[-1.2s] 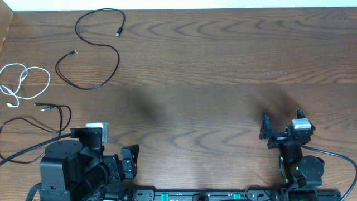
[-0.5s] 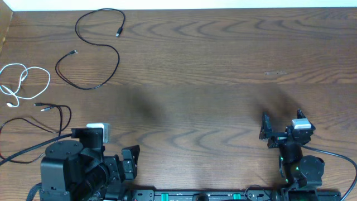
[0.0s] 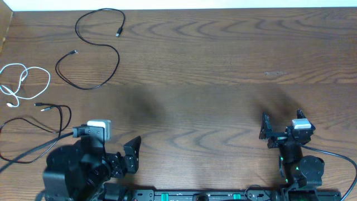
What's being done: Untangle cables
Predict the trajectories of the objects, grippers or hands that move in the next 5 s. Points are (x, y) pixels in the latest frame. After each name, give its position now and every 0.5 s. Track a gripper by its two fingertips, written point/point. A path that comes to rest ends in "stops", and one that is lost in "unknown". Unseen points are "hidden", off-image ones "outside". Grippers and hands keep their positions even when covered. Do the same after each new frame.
robot's left gripper: (108, 134)/(140, 138) (113, 119)/(144, 128) (109, 108)/(139, 113) (102, 110)/(130, 109) (99, 116)/(127, 112) stops

